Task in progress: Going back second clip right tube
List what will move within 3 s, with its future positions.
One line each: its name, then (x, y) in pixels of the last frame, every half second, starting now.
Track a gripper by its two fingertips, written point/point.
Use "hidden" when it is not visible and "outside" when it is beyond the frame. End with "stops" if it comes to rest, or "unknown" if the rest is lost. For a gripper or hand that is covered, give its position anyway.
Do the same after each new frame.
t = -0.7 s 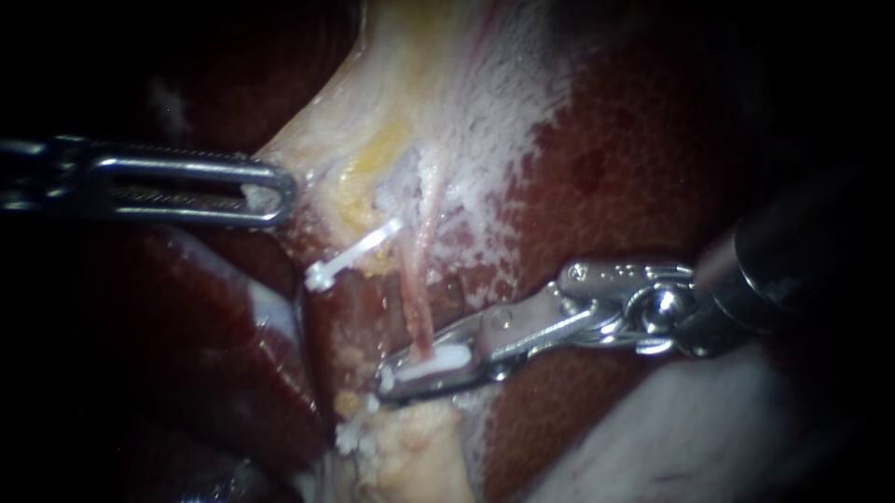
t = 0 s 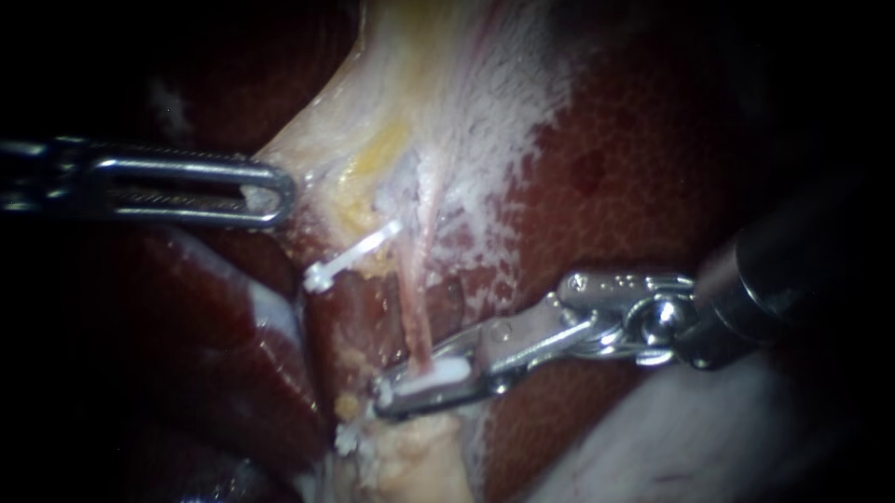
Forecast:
white surgical clip: (424, 379) (426, 373) (430, 369) (435, 367) (442, 365) stops
white surgical clip: (351, 257) (348, 256) (349, 256) (355, 256) (383, 261) (432, 264) (441, 263)
pale yellowish gallbladder: (387, 129) (386, 129) (385, 129) (387, 129) (399, 129) (421, 129) (425, 129)
left gripper: (294, 184)/(289, 200) (290, 184)/(286, 201) (291, 184)/(287, 201) (298, 184)/(294, 200) (323, 196)/(322, 211) (382, 211)/(379, 224) (390, 214)/(386, 228)
right gripper: (380, 383)/(378, 411) (414, 337)/(403, 404) (457, 297)/(450, 390) (516, 267)/(529, 366) (552, 242)/(562, 338) (558, 243)/(566, 342) (558, 246)/(566, 345)

